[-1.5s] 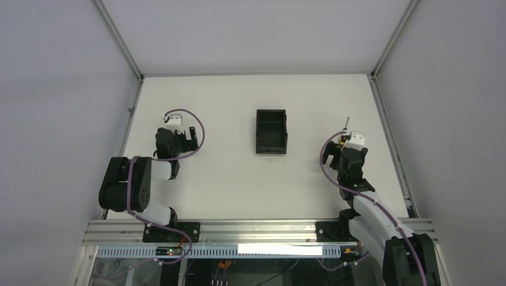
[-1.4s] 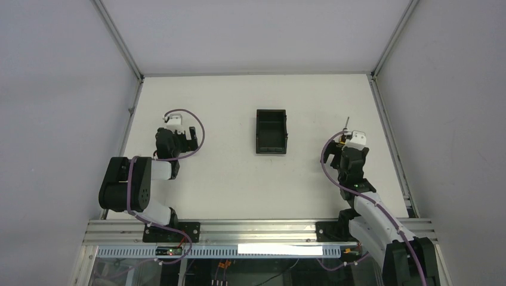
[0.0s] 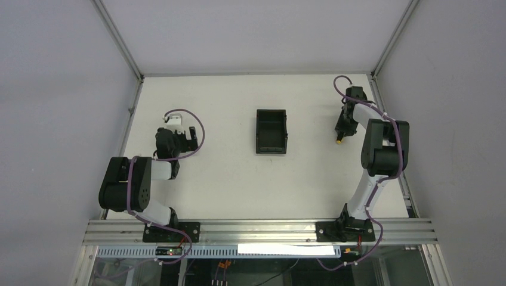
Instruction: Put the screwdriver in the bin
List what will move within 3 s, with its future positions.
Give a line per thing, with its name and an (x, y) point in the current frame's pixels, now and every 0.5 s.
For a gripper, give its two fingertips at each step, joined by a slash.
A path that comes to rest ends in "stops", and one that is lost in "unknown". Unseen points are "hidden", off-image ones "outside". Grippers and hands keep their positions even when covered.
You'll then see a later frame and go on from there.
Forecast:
black and yellow screwdriver: (342, 131) (343, 127) (296, 117) (274, 122) (272, 130) (272, 134) (272, 134)
right gripper: (338, 135)/(343, 137) (338, 133)/(343, 134) (297, 128)/(302, 126) (277, 132)/(282, 130) (272, 137)/(278, 134) (273, 131)/(290, 126) (323, 113)/(358, 122)

